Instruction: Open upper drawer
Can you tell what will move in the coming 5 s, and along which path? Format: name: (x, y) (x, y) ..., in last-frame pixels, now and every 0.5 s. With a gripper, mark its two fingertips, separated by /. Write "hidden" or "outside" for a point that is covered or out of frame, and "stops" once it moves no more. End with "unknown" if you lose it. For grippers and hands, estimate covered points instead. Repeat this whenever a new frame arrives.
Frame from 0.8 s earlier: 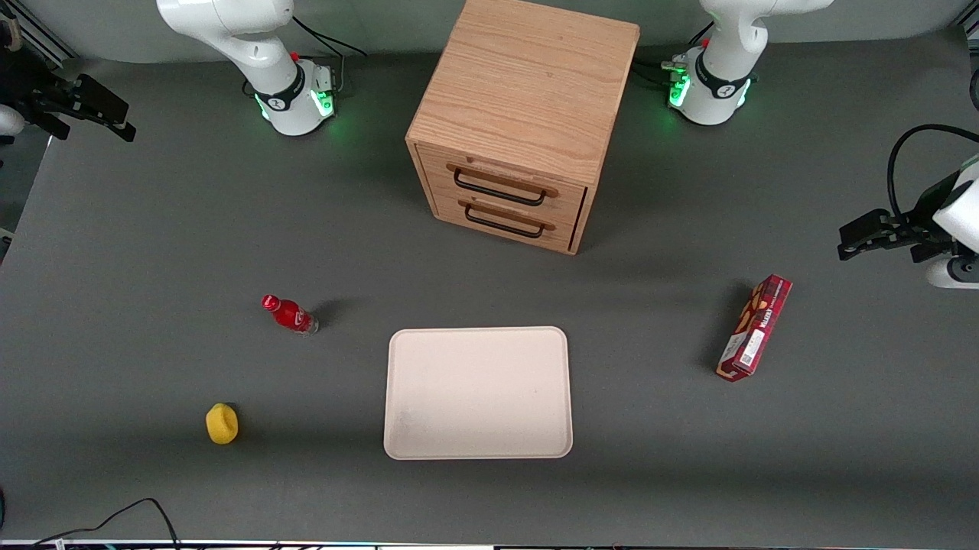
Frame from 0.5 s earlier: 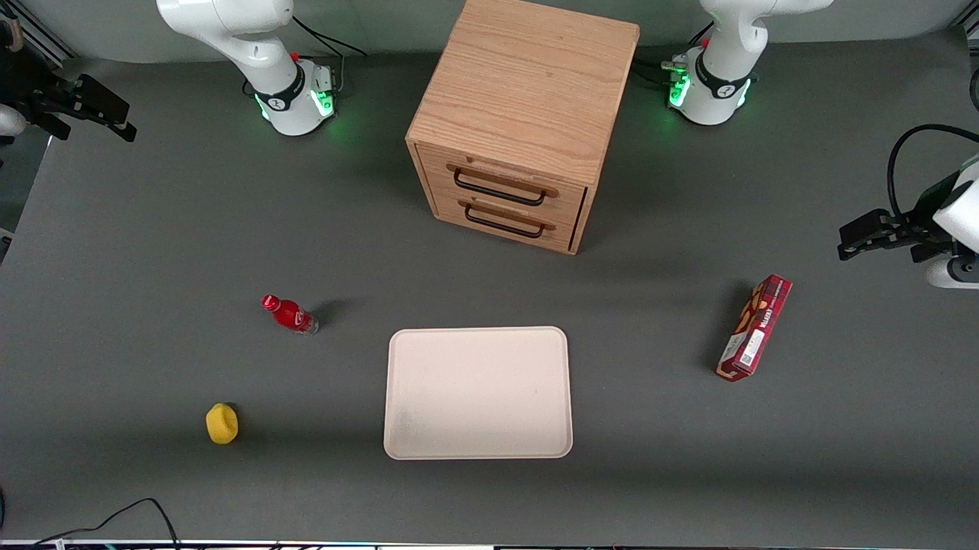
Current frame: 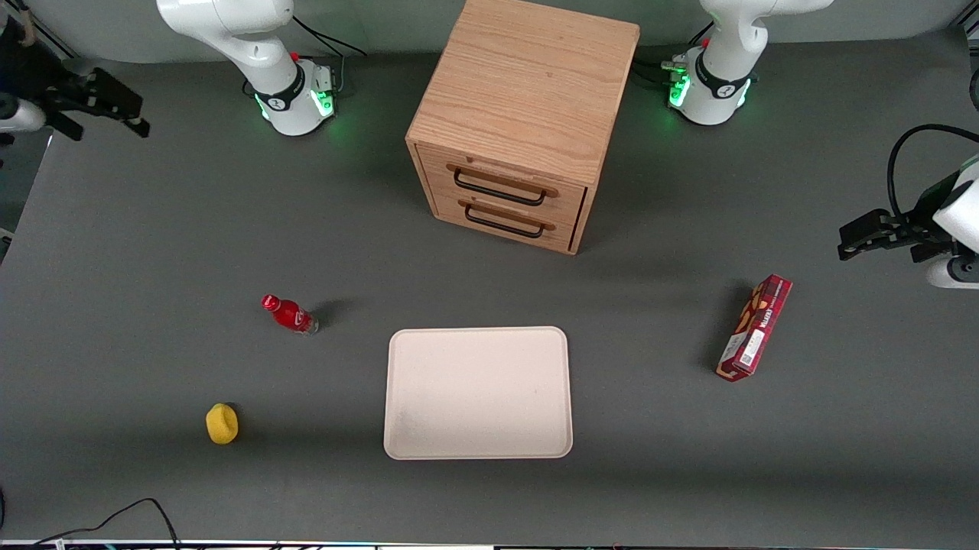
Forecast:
upper wooden drawer with black handle: (517, 124) (517, 124) (517, 124) (517, 124) (517, 124) (517, 124) (517, 124) (516, 127) (507, 155) (497, 187) (486, 219)
gripper: (83, 136)/(144, 134) (193, 144)/(248, 118) (345, 168)/(385, 123) (437, 209)/(466, 164) (479, 223)/(502, 180) (482, 222)/(504, 180) (478, 229)/(500, 187) (478, 232)/(500, 191) (466, 264)/(491, 224) (449, 298)/(475, 259) (433, 332)/(461, 295)

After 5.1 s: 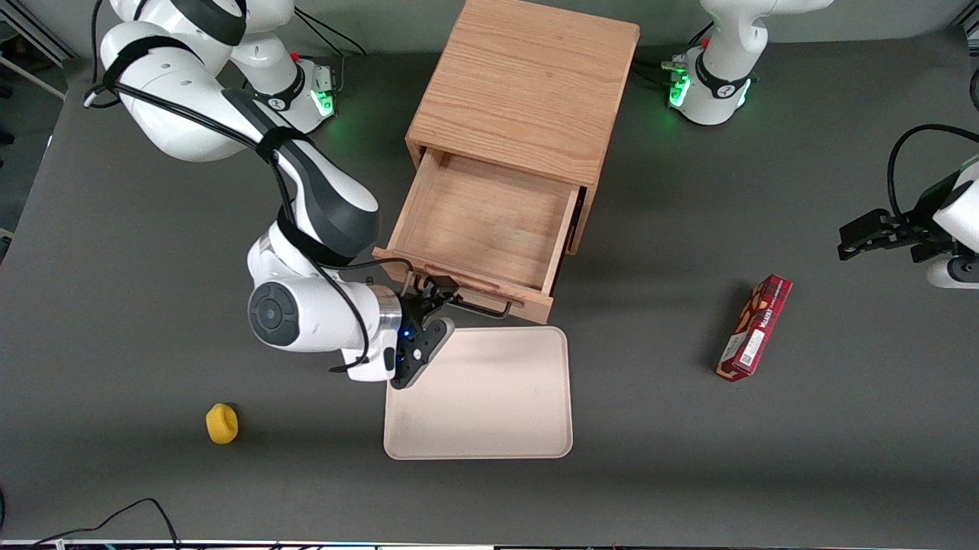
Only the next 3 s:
upper wooden drawer with black handle: (485, 223) (479, 244) stops
gripper: (430, 336)/(459, 298) (404, 368)/(436, 330) (386, 392)/(418, 350) (305, 335)/(351, 282) (190, 208)/(256, 175) (93, 161)/(162, 153) (91, 169)/(150, 168)

